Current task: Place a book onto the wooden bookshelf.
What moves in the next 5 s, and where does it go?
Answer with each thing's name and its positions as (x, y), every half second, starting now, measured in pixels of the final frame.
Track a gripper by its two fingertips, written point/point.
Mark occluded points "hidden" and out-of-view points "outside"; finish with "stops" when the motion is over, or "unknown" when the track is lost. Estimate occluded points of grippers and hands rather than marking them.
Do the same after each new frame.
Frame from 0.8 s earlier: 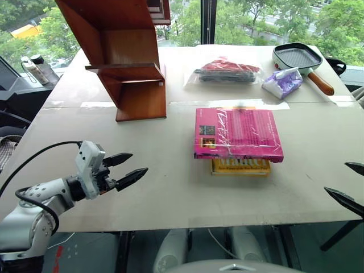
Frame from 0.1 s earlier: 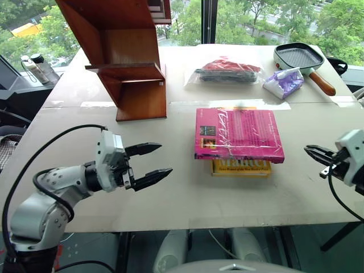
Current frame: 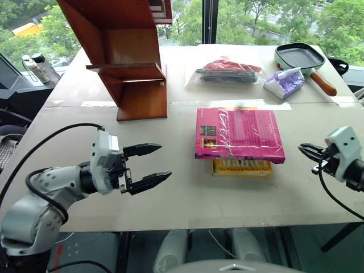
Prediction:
pink book: (237, 134) (237, 134) (227, 133) (222, 133) (217, 133) (221, 133) (223, 133) (220, 131) (222, 88) (204, 35) (147, 31)
yellow book: (238, 140) (238, 140) (237, 140) (233, 140) (229, 139) stops
left gripper: (162, 146)/(172, 172) (159, 151)/(169, 180) (160, 155)/(169, 180) (165, 157)/(176, 170) (170, 159)/(182, 160) (194, 146)/(197, 160) (204, 136)/(204, 153) (202, 133)/(202, 144) (202, 96)/(200, 101) (188, 42)/(184, 44) (151, 29)/(147, 26)
right gripper: (300, 144)/(298, 147) (274, 145)/(272, 148) (260, 147)/(257, 151) (271, 147)/(265, 156) (283, 148)/(272, 161) (284, 147)/(269, 177) (283, 151)/(268, 187) (275, 151)/(261, 186) (269, 141)/(254, 173) (275, 119)/(258, 152) (290, 84)/(270, 118)

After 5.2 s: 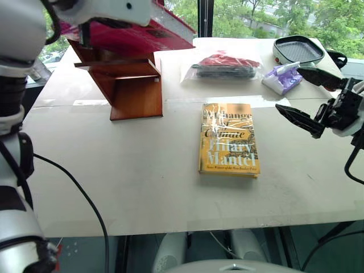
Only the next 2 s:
pink book: (124, 30) (129, 39) (118, 55) stops
left gripper: (136, 24)/(132, 18) (136, 40)/(135, 31) (129, 59)/(128, 47) (141, 81)/(149, 84) (153, 103)/(169, 121)
right gripper: (296, 69)/(275, 105) (291, 65)/(271, 100) (299, 67)/(279, 100) (302, 69)/(283, 102) (305, 72)/(287, 105)

